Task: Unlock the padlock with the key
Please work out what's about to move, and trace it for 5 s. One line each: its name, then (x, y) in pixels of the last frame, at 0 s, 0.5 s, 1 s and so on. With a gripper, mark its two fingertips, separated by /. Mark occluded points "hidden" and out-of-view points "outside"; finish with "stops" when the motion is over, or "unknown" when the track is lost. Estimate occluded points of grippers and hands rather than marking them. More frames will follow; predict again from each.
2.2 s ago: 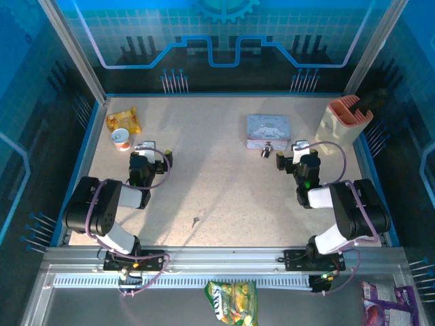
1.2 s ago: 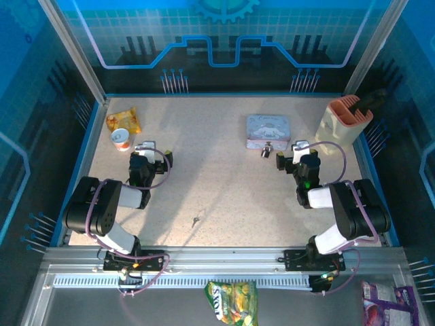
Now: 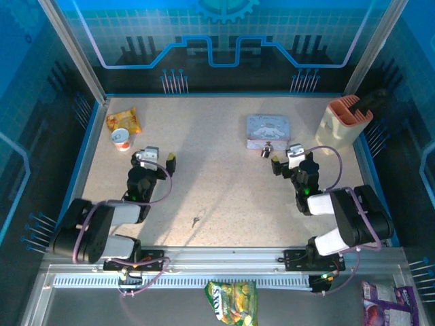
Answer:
small metal key: (196, 221) (196, 221) (196, 221) (196, 221) (196, 221) (196, 221) (196, 221) (196, 221) (201, 219) (231, 198) (244, 185)
robot's left gripper: (146, 151)/(170, 154) (131, 145)/(156, 142) (130, 176)/(151, 166) (143, 177)/(163, 169) (134, 182)/(155, 175) (124, 188)/(146, 179) (124, 192)/(146, 182) (124, 193)/(146, 183) (130, 191)/(153, 182) (155, 185)/(175, 179) (206, 185)/(223, 186)
robot's right gripper: (277, 157)/(300, 151) (271, 139)/(297, 135) (287, 154)/(309, 158) (258, 164)/(277, 161) (216, 199)/(231, 192) (195, 219)/(207, 211) (193, 222)/(201, 217) (197, 220)/(201, 218) (204, 216)/(204, 216) (234, 198)/(234, 198) (246, 186)/(246, 186)

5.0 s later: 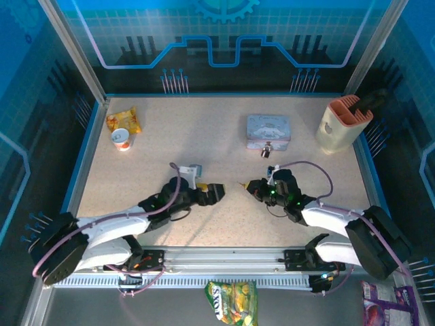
small metal key: (244, 185) (247, 180) (245, 181) (242, 183) (239, 182) (233, 177) (237, 176) stops
robot's left gripper: (207, 185)/(224, 186) (229, 181)/(243, 184) (236, 178)/(242, 179) (238, 178)/(240, 178) (239, 178)/(239, 178) (230, 172)/(231, 172) (235, 172)/(235, 172) (233, 169)/(233, 169) stops
robot's right gripper: (247, 186)/(247, 186) (250, 182)/(250, 182) (249, 182)/(249, 182) (246, 184)/(246, 184) (245, 183)/(246, 183) (243, 172)/(248, 173) (241, 173)/(244, 171) (240, 175)/(242, 174) (236, 177)/(237, 176) stops

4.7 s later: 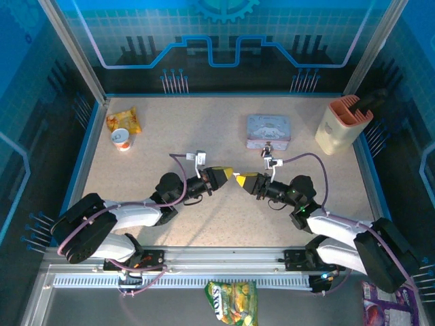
small metal key: (235, 174) (235, 174) (235, 174) (237, 173) (264, 163) (304, 165) (315, 173) (307, 176) (303, 176) (300, 175) (293, 175)
robot's left gripper: (232, 169)/(232, 169) (232, 169)/(232, 169) (233, 168)/(233, 168) (233, 168)/(233, 169) (227, 159)/(235, 162) (248, 157)/(262, 159) (256, 157)/(273, 160) (257, 156)/(272, 158) (258, 153)/(270, 154) (259, 151)/(266, 151) (249, 151)/(256, 152)
robot's right gripper: (238, 178)/(238, 177) (239, 178)/(239, 177) (238, 176)/(238, 176) (238, 176)/(238, 176) (268, 164)/(268, 164) (308, 169)/(308, 169) (317, 177)/(317, 177) (308, 180)/(309, 180) (306, 179)/(306, 179) (301, 179)/(301, 179) (295, 178)/(295, 178)

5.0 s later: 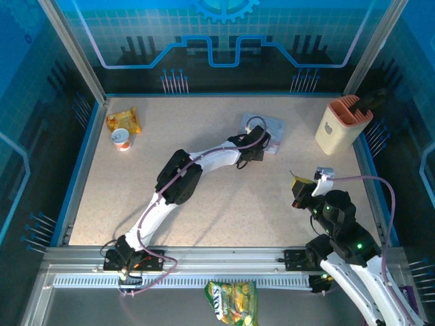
small metal key: (293, 175) (285, 174) (278, 173) (270, 172) (270, 172) (269, 172) (269, 173) (268, 174) (263, 179) (256, 186) (249, 188)
small dark padlock: hidden hidden hidden hidden hidden (218, 185) (219, 183) (219, 181) (220, 180) (223, 179) (226, 179)
light blue tin box: (261, 133) (230, 139) (223, 152) (215, 165) (215, 165) (215, 166) (216, 164) (217, 163) stops
robot's left gripper: (250, 151)/(256, 152) (215, 156)/(221, 156) (200, 177)/(207, 177) (217, 187)/(224, 187) (209, 191)/(222, 191) (213, 189)/(223, 190) (217, 185)/(224, 186) (220, 184)/(223, 184) (222, 183)/(224, 183) (225, 180)/(227, 180) (227, 180)/(228, 179)
robot's right gripper: (295, 178)/(295, 178) (288, 177)/(288, 177) (276, 176)/(276, 176) (273, 175)/(273, 175) (272, 176)/(272, 176) (272, 176)/(272, 176) (272, 175)/(272, 175) (271, 177)/(271, 177) (265, 182)/(265, 182) (261, 190)/(261, 190) (251, 191)/(252, 191)

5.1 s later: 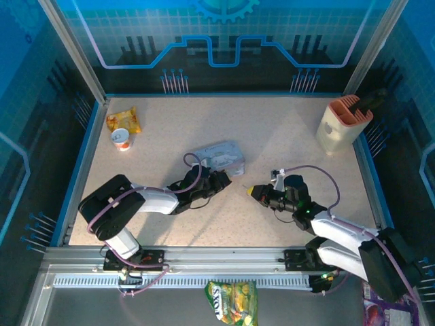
small metal key: (247, 188) (243, 191) (239, 191) (238, 185) stops
robot's right gripper: (249, 191)/(249, 191) (245, 193)/(245, 193) (240, 193)/(240, 193) (241, 187)/(241, 187) stops

